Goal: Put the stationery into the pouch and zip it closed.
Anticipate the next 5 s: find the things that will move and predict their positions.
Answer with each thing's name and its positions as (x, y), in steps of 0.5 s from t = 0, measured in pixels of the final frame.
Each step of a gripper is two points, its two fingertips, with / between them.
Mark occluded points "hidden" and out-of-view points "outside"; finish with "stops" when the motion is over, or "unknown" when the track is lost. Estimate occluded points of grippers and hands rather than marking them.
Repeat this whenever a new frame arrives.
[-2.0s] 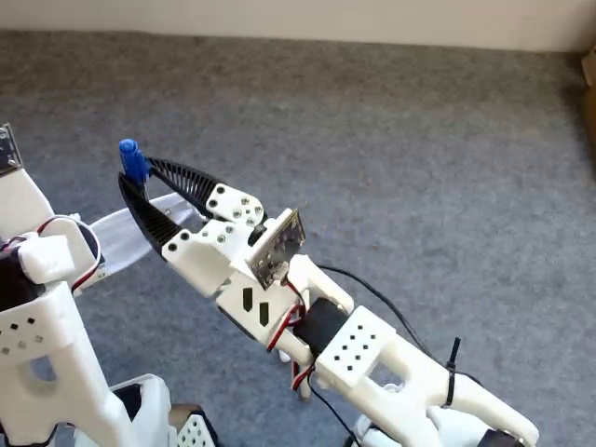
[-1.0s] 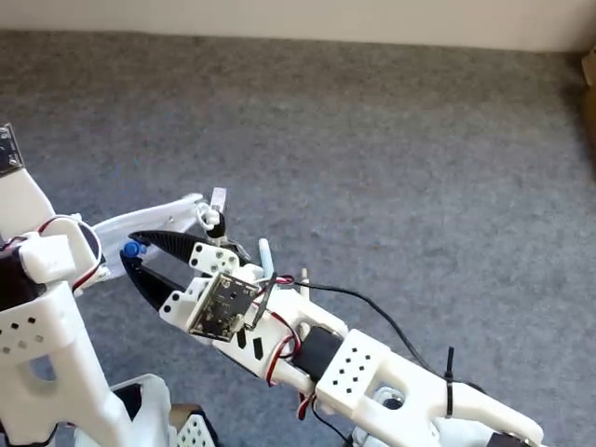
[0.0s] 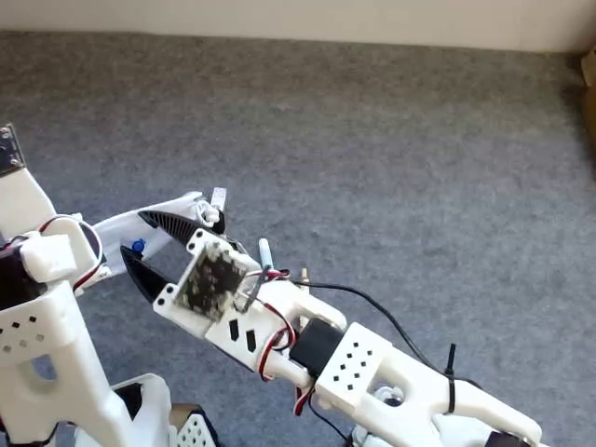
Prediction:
beige pen: (305, 335) (305, 335) (305, 335) (305, 335) (305, 335) (305, 335) (306, 335) (306, 335) (303, 330) (297, 311) (290, 284)
right gripper: (121, 247)/(139, 213) (153, 244)/(175, 213) (206, 246)/(233, 222) (239, 239)/(269, 225) (268, 252)/(298, 246) (287, 278)/(315, 274) (295, 292)/(320, 290) (301, 295)/(317, 294) (300, 288)/(312, 288) (292, 262)/(304, 262) (277, 235)/(292, 230)

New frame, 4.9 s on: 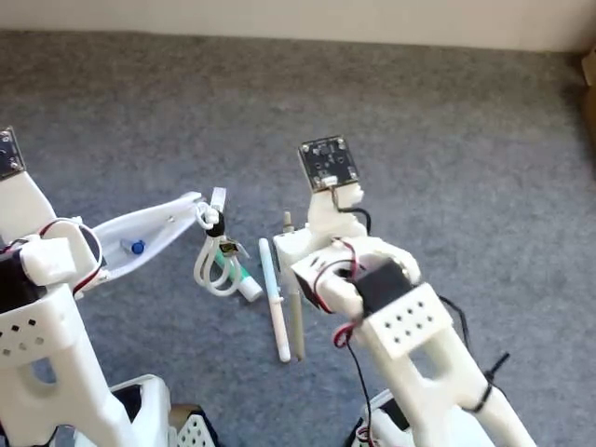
beige pen: (294, 287) (264, 268) (225, 249) (186, 230) (144, 198) (136, 211) (129, 226) (122, 242) (116, 257) stops
right gripper: (281, 237)/(296, 233) (246, 223)/(264, 214) (212, 211)/(235, 199) (178, 199)/(206, 185) (137, 168)/(168, 153) (125, 181)/(148, 168) (120, 199)/(143, 188) (121, 198)/(143, 180) (122, 197)/(143, 172) (140, 220)/(161, 197) (191, 184)/(215, 165)

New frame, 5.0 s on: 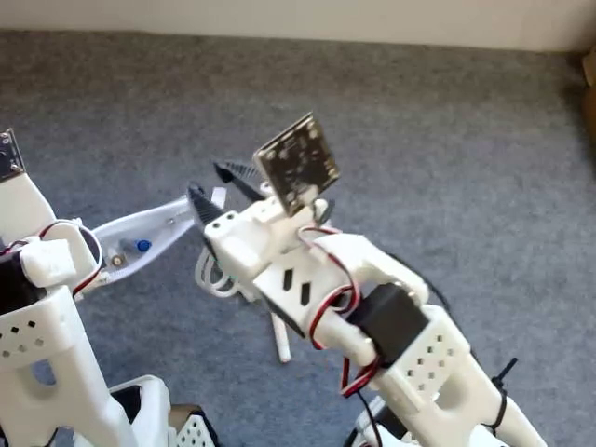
pastel blue and pink pen: (275, 300) (275, 300) (275, 300) (275, 300) (275, 300) (275, 299) (277, 300) (278, 297) (275, 282) (272, 262) (245, 277)
green and white glue stick: (236, 271) (236, 271) (236, 271) (236, 271) (236, 271) (236, 271) (236, 271) (232, 272) (224, 277) (221, 280) (221, 280)
right gripper: (191, 184)/(215, 165) (247, 186)/(272, 173) (251, 214)/(278, 204) (256, 242)/(284, 236) (259, 248)/(283, 243) (261, 253)/(282, 250) (264, 258)/(281, 255) (267, 250)/(281, 248) (266, 229)/(281, 226) (262, 208)/(281, 201) (236, 226)/(256, 218)

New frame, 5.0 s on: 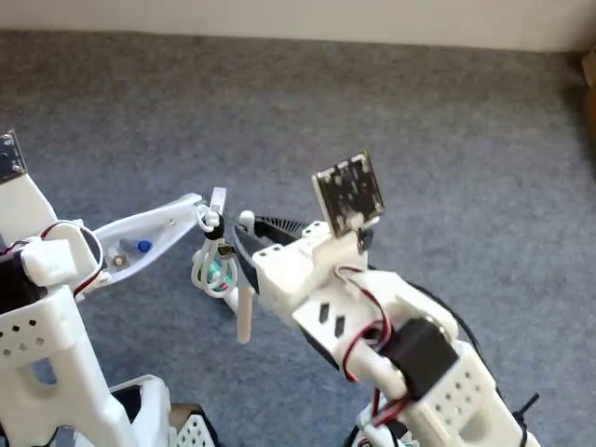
blue-capped pen: (136, 245) (136, 245) hidden hidden hidden hidden hidden hidden (128, 251) stops
pastel blue and pink pen: (245, 277) (209, 274) (164, 256) (126, 241) (128, 225) (138, 216) (143, 223) (145, 225) (147, 239) (147, 239) (137, 245)
right gripper: (236, 226)/(256, 218) (198, 241)/(219, 225) (157, 230)/(176, 211) (120, 220)/(138, 199) (111, 207)/(129, 189) (112, 206)/(128, 189) (116, 221)/(129, 202) (120, 223)/(132, 206) (125, 219)/(149, 172) (126, 218)/(154, 170) (159, 191)/(195, 154)

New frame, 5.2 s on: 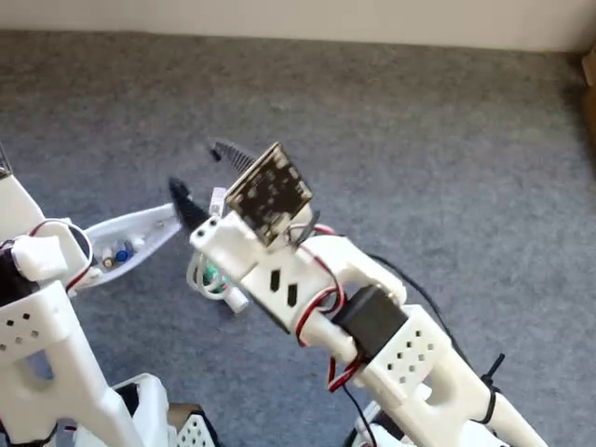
blue-capped pen: (121, 252) (84, 255) (64, 261) stops
beige pen: (107, 258) (69, 266) hidden hidden hidden hidden hidden hidden hidden hidden hidden
pastel blue and pink pen: (133, 247) (94, 247) (74, 255) stops
white mesh zipper pouch: (129, 239) (94, 235) (74, 237) stops
lilac rectangular eraser: (216, 212) hidden hidden (216, 212) (216, 212) (216, 212) (225, 211) (232, 211) (237, 220) (251, 237) (260, 249)
left gripper: (87, 270)/(96, 263) (54, 274)/(63, 266) (38, 277)/(47, 269) stops
right gripper: (172, 180)/(211, 147) (185, 169)/(229, 151) (189, 185)/(231, 172) (194, 202)/(234, 188) (197, 206)/(235, 195) (201, 210)/(236, 200) (215, 209)/(242, 202) (223, 207)/(246, 202) (228, 220)/(250, 213) (240, 238)/(259, 229) (245, 249)/(263, 240)

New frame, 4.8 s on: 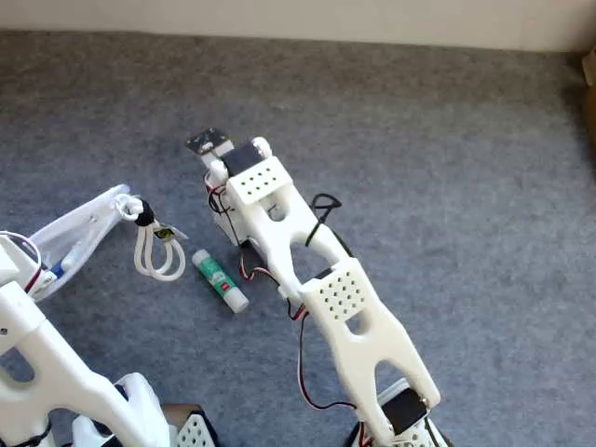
pastel blue and pink pen: (73, 255) (73, 255) (73, 255) (73, 255) (79, 254) (84, 253) (95, 247) stops
white mesh zipper pouch: (74, 237) (74, 237) (74, 237) (74, 237) (84, 238) (95, 236) (115, 228) stops
lilac rectangular eraser: (260, 249) hidden hidden (258, 241) (265, 237) (266, 220) hidden (180, 223) (154, 248) (149, 247) (144, 247)
left gripper: (38, 277)/(47, 269) (38, 277)/(47, 269) (38, 277)/(47, 269) (38, 277)/(47, 269) (47, 275)/(56, 268) (57, 272)/(65, 265) (77, 263)/(87, 255) stops
right gripper: (247, 248)/(264, 239) (243, 250)/(261, 241) (248, 248)/(265, 239) (245, 236)/(262, 228) (250, 227)/(268, 219) (249, 207)/(269, 198) (200, 195)/(220, 183) (149, 223)/(177, 196) (118, 247)/(146, 219) (114, 246)/(140, 218) (110, 245)/(135, 218)

